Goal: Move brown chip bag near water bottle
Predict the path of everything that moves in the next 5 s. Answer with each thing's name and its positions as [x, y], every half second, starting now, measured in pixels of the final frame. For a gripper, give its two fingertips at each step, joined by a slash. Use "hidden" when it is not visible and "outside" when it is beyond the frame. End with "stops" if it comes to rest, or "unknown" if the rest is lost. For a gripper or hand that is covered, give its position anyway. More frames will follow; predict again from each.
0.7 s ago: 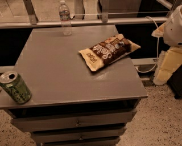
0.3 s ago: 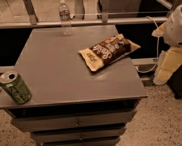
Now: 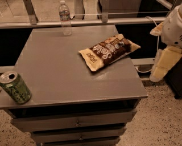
brown chip bag: [108, 52] [108, 52] [108, 52] [108, 52] [108, 52] [108, 51] [111, 47] [117, 39] [119, 32] [116, 28] [110, 24]
robot gripper with yellow fingers: [153, 80]/[151, 33] [141, 70]/[142, 29] [132, 64]/[136, 27] [126, 60]/[132, 27] [119, 58]/[127, 29] [115, 54]/[122, 34] [117, 44]/[121, 34] [123, 31]/[125, 27] [126, 24]/[128, 20] [123, 21]/[125, 17] [117, 16]/[118, 12]

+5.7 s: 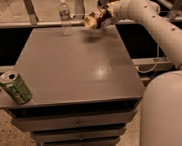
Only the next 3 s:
brown chip bag: [101, 17] [98, 20] [94, 22] [92, 24] [90, 26] stops
robot gripper with yellow fingers: [108, 10]/[109, 7] [104, 13]/[105, 10] [100, 16]/[102, 12] [98, 18]/[100, 15] [95, 21]/[98, 16] [94, 26]/[107, 14] [92, 31]/[116, 11]

